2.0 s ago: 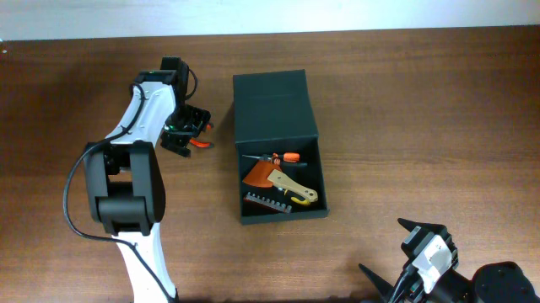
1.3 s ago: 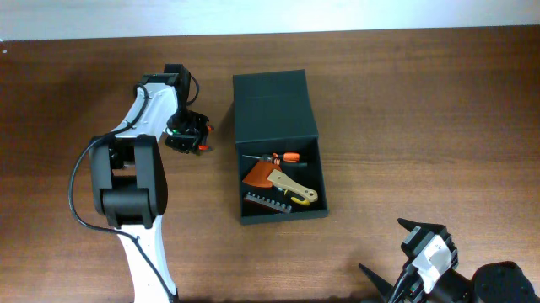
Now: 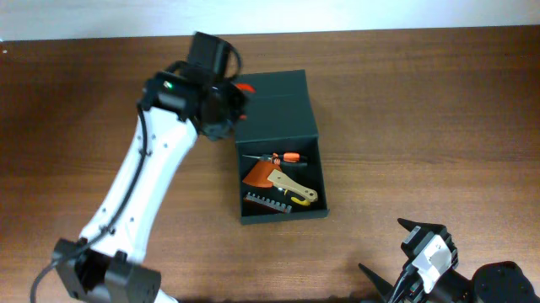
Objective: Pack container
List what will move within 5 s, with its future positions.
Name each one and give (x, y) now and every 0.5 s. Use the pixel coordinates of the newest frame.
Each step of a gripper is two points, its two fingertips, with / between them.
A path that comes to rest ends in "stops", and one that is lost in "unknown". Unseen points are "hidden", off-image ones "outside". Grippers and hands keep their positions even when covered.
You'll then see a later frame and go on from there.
orange-handled pliers: (229, 101) (289, 168) (272, 194) stops
robot's left gripper: (239, 117)/(241, 115) (289, 183)/(291, 181) (275, 202)/(276, 199) (273, 214)/(283, 194) (260, 186)/(288, 153) (207, 145)/(251, 141) (188, 154)/(235, 152) (197, 149)/(243, 157) (209, 143)/(253, 147) (200, 109)/(203, 108) (201, 118)/(201, 118)
robot's right gripper: (361, 265)/(396, 223) (361, 265)/(396, 223) (361, 265)/(396, 223) (361, 265)/(396, 223) (361, 265)/(396, 223) (361, 265)/(396, 223) (361, 265)/(396, 223) (353, 283)/(380, 235) (328, 232)/(361, 191) (299, 121)/(303, 117) (349, 98)/(349, 98)

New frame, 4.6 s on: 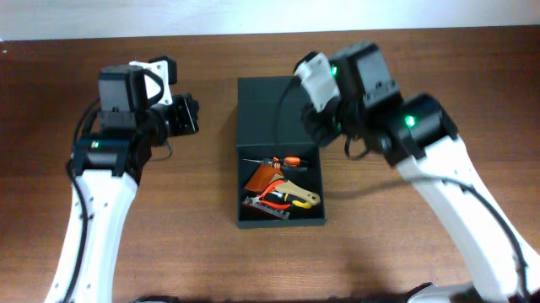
dark green box with hinged lid: (279, 152) (279, 152) (279, 152) (280, 152) (280, 151) (281, 150) (281, 147) (280, 138) (279, 127) (282, 164) (283, 180)
robot's left gripper: (201, 104)/(201, 104) (203, 123)/(203, 123) (211, 128)/(211, 128) (230, 139)/(230, 139) (241, 139)/(241, 139) (243, 128)/(243, 128) (243, 124)/(243, 124) (243, 109)/(243, 109) (246, 117)/(246, 117) (245, 117)/(245, 117) (239, 137)/(239, 137)
robot's right gripper: (309, 108)/(309, 108) (351, 102)/(351, 102) (334, 128)/(334, 128) (332, 126)/(332, 126) (320, 128)/(320, 128) (311, 120)/(311, 120) (310, 116)/(310, 116) (310, 103)/(310, 103) (314, 104)/(314, 104) (322, 127)/(322, 127) (334, 141)/(334, 141)

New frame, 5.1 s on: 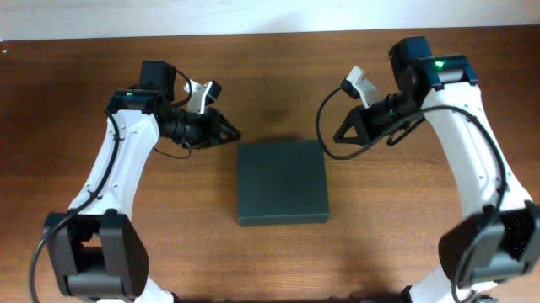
robot's left gripper: (234, 137)/(241, 135) (213, 122)/(247, 124) (183, 177)/(232, 191) (168, 238)/(217, 251) (164, 241)/(214, 253) (118, 206)/(174, 204) (135, 223)/(181, 219) (137, 229)/(181, 224) stops
robot's right gripper: (336, 139)/(336, 138) (344, 150)/(375, 124) (382, 237)/(424, 198) (384, 275)/(426, 235) (384, 275)/(426, 235) (384, 274)/(426, 235) (384, 274)/(426, 235) (384, 274)/(426, 235) (384, 274)/(426, 235) (383, 246)/(430, 209) (377, 210)/(422, 201)

